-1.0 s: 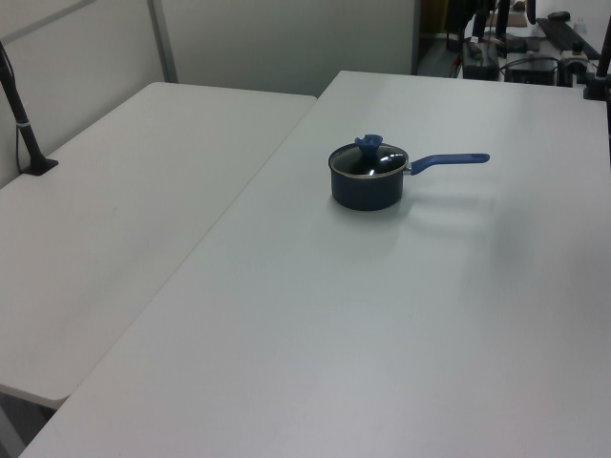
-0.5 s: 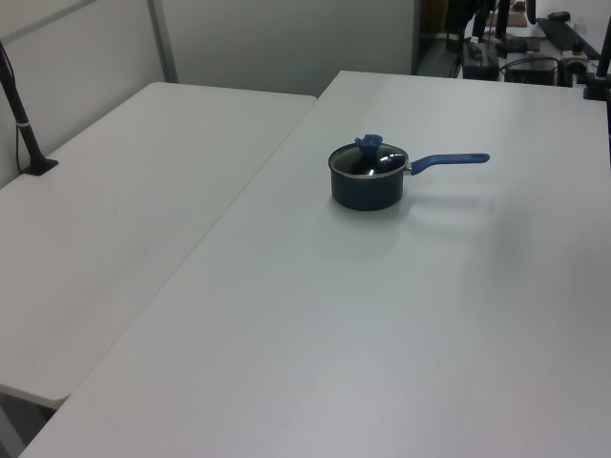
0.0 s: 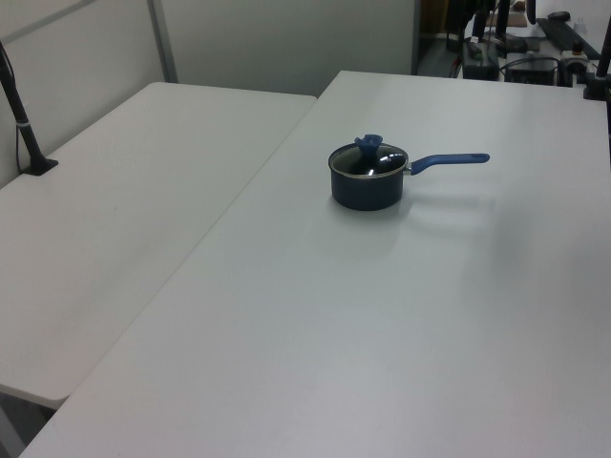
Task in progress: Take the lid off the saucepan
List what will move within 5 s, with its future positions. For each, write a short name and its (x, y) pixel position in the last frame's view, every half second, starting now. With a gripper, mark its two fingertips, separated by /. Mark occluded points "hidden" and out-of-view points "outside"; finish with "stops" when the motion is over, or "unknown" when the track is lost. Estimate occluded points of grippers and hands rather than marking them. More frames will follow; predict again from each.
glass lid with blue knob: (368, 158) (368, 158) (368, 158) (368, 158) (368, 158) (368, 158) (368, 158) (368, 158) (376, 144) (429, 105) (500, 98)
gripper: (477, 38)/(455, 52) (477, 39)/(455, 54) (474, 46)/(453, 62) (446, 59)/(425, 74) (401, 83)/(368, 87) (381, 128)/(347, 130) (381, 140)/(346, 144) (377, 150)/(351, 155) (373, 142)/(354, 146) (430, 97)/(416, 106) (500, 90)/(495, 100)

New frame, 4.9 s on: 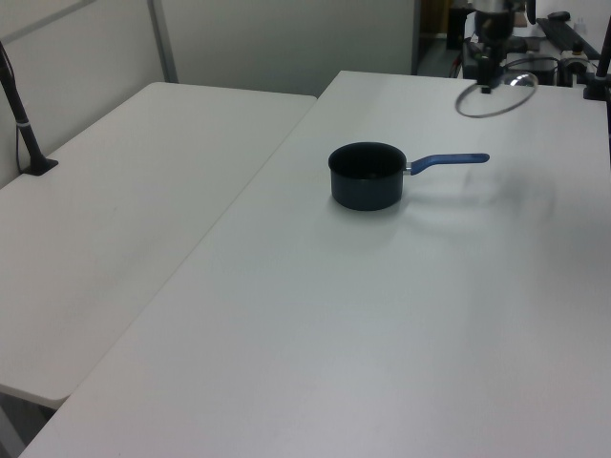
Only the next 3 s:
glass lid with blue knob: (496, 94) (519, 120) (511, 150) (504, 170) stops
gripper: (491, 87)/(486, 98) (522, 111)/(521, 121) (516, 150)/(516, 161) (506, 158)/(502, 174) (515, 112)/(506, 129) (505, 58)/(485, 70) (477, 53)/(449, 63)

